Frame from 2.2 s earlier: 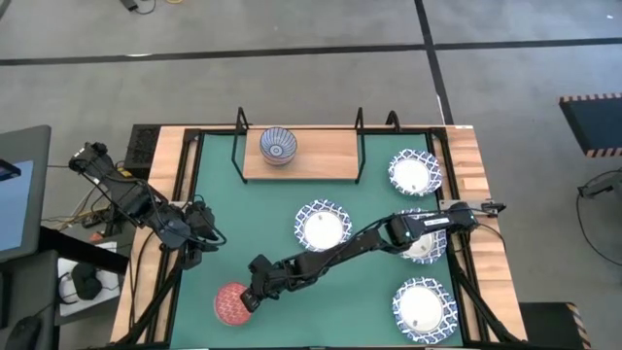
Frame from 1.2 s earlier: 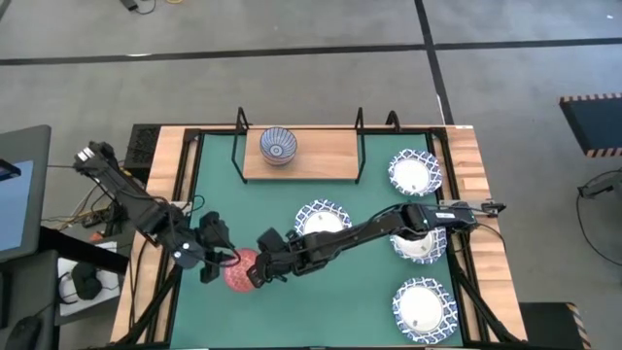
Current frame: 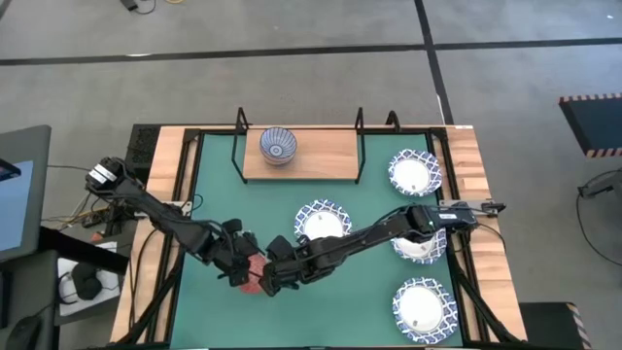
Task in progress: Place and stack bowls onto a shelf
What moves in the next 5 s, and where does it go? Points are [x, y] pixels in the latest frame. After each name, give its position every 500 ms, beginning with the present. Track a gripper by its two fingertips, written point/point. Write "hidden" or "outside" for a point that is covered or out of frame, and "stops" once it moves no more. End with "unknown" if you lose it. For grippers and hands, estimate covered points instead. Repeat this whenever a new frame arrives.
red patterned bowl: [250, 273] [261, 270] [271, 269] [275, 257] [282, 214] [287, 153] [277, 138] [274, 142] stops
robot's left gripper: [252, 254]/[252, 255] [262, 250]/[262, 250] [277, 246]/[277, 246] [277, 238]/[277, 238] [284, 199]/[284, 199] [275, 130]/[275, 130] [266, 124]/[266, 124] [263, 130]/[263, 130] [265, 132]/[267, 133] [259, 130]/[266, 134] [256, 118]/[262, 126]
robot's right gripper: [274, 265]/[280, 259] [289, 257]/[294, 251] [306, 244]/[310, 238] [317, 245]/[321, 238] [329, 243]/[333, 235] [355, 202]/[358, 194] [354, 174]/[358, 167] [352, 160]/[357, 154] [351, 164]/[356, 159] [342, 164]/[347, 158] [340, 156]/[346, 151]

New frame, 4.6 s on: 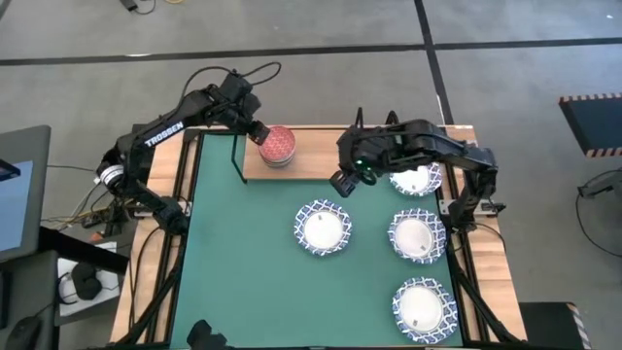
robot's left gripper: [257, 128]/[264, 133] [257, 118]/[263, 125] [244, 122]/[250, 131] [229, 140]/[235, 147] [238, 144]/[242, 153] [273, 158]/[273, 169] [292, 183]/[292, 195] [300, 193]/[298, 205] [299, 196]/[297, 209] [298, 183]/[298, 195] [301, 179]/[303, 189]
robot's right gripper: [340, 166]/[345, 160] [331, 148]/[337, 144] [294, 151]/[299, 147] [289, 153]/[293, 149] [301, 151]/[306, 146] [338, 159]/[343, 152] [338, 217]/[342, 210] [354, 274]/[359, 268] [326, 254]/[330, 249] [360, 173]/[363, 170] [388, 171]/[390, 169]

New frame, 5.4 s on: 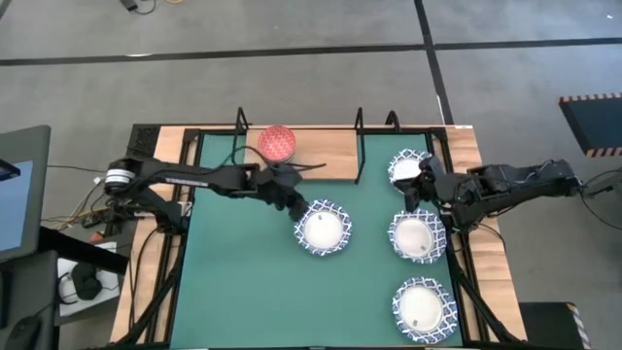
white bowl with blue patterned rim: [323, 227] [323, 228] [324, 228] [324, 229] [326, 230] [332, 217] [326, 148] [325, 141] [324, 142] stops
robot's left gripper: [303, 196]/[309, 203] [302, 207]/[309, 213] [299, 203]/[303, 208] [305, 207]/[310, 213] [307, 212]/[309, 214] [321, 198]/[321, 198] [314, 128]/[314, 128] [315, 118]/[315, 118] [321, 125]/[321, 127] [320, 111]/[322, 120] [331, 91]/[334, 100]
robot's right gripper: [393, 183]/[395, 181] [391, 192]/[395, 188] [390, 199]/[397, 193] [387, 203]/[392, 198] [384, 210]/[390, 205] [385, 231]/[390, 224] [379, 225]/[385, 219] [367, 202]/[373, 199] [366, 200]/[373, 198] [371, 194]/[379, 193] [407, 178]/[418, 180]

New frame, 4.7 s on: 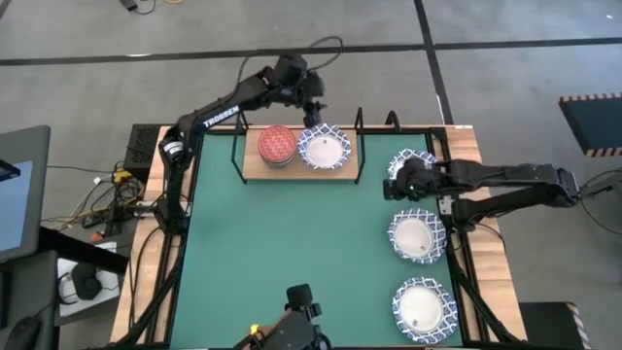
white bowl with blue patterned rim: [415, 173] [415, 173] [415, 173] [415, 173] [412, 174] [402, 166] [392, 146] [378, 142] [352, 135] [339, 133] [331, 133]
robot's left gripper: [323, 97]/[326, 106] [330, 95]/[333, 105] [330, 98]/[333, 107] [331, 99]/[334, 108] [329, 103]/[332, 112] [338, 121]/[340, 130] [357, 134]/[359, 144] [357, 128]/[360, 136] [341, 120]/[341, 120] [312, 97]/[312, 97] [316, 109]/[316, 109]
robot's right gripper: [386, 191]/[395, 191] [425, 170]/[435, 174] [436, 181]/[445, 185] [434, 183]/[443, 188] [434, 185]/[435, 186] [425, 166]/[426, 167] [423, 135]/[423, 134] [402, 135]/[403, 135] [389, 140]/[396, 137] [382, 143]/[395, 139] [381, 143]/[394, 139]

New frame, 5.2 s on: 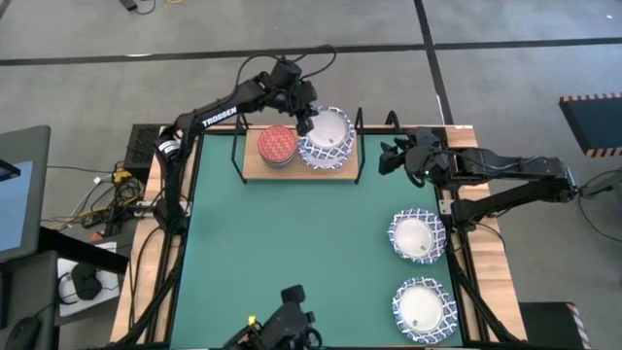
white bowl with blue patterned rim: [328, 133] [324, 146] [324, 152] stops
white bowl with blue patterned rim: [418, 235] [418, 235] [418, 235] [418, 235] [418, 235] [418, 235] [418, 235] [417, 235] [416, 236] [389, 218] [361, 201]
robot's left gripper: [319, 114]/[319, 114] [317, 118]/[319, 123] [308, 110]/[315, 118] [322, 116]/[327, 124] [338, 150]/[342, 160] [327, 145]/[331, 156] [302, 147]/[304, 158] [303, 163]/[305, 174] [302, 167]/[304, 178] [307, 169]/[309, 180] [335, 172]/[337, 184]
robot's right gripper: [380, 143]/[393, 140] [379, 147]/[391, 143] [381, 151]/[393, 147] [388, 202]/[399, 197] [403, 227]/[413, 219] [405, 230]/[414, 222] [408, 235]/[416, 225] [410, 217]/[421, 208] [412, 217]/[417, 210] [398, 201]/[400, 200] [373, 181]/[374, 180]

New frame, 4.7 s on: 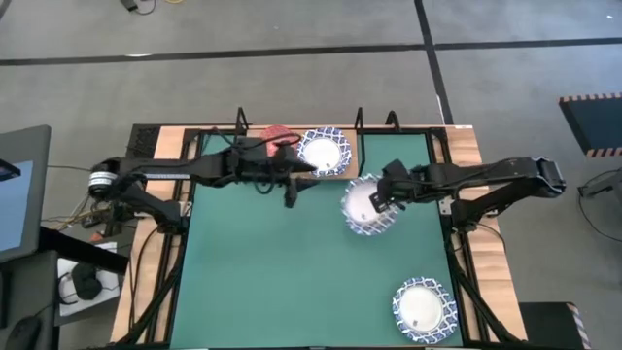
white bowl with blue patterned rim: [371, 205] [355, 198] [347, 189] [339, 167] [332, 144] [330, 147] [328, 151] stops
white bowl with blue patterned rim: [425, 310] [425, 310] [425, 310] [425, 310] [425, 310] [425, 310] [425, 310] [425, 310] [425, 310] [424, 308] [410, 302]
robot's left gripper: [317, 170]/[319, 182] [336, 168]/[340, 180] [335, 170]/[338, 180] [331, 156]/[332, 156] [317, 111]/[317, 111] [322, 128]/[322, 128] [310, 127]/[315, 132] [309, 119]/[315, 127] [313, 98]/[318, 108] [318, 126]/[322, 138] [316, 141]/[321, 153]
robot's right gripper: [385, 189]/[386, 189] [369, 180]/[370, 180] [364, 171]/[365, 170] [358, 168]/[361, 166] [356, 173]/[363, 168] [359, 175]/[366, 170] [361, 183]/[368, 178] [387, 216]/[393, 209] [410, 272]/[413, 264] [424, 286]/[426, 277] [417, 284]/[417, 282]

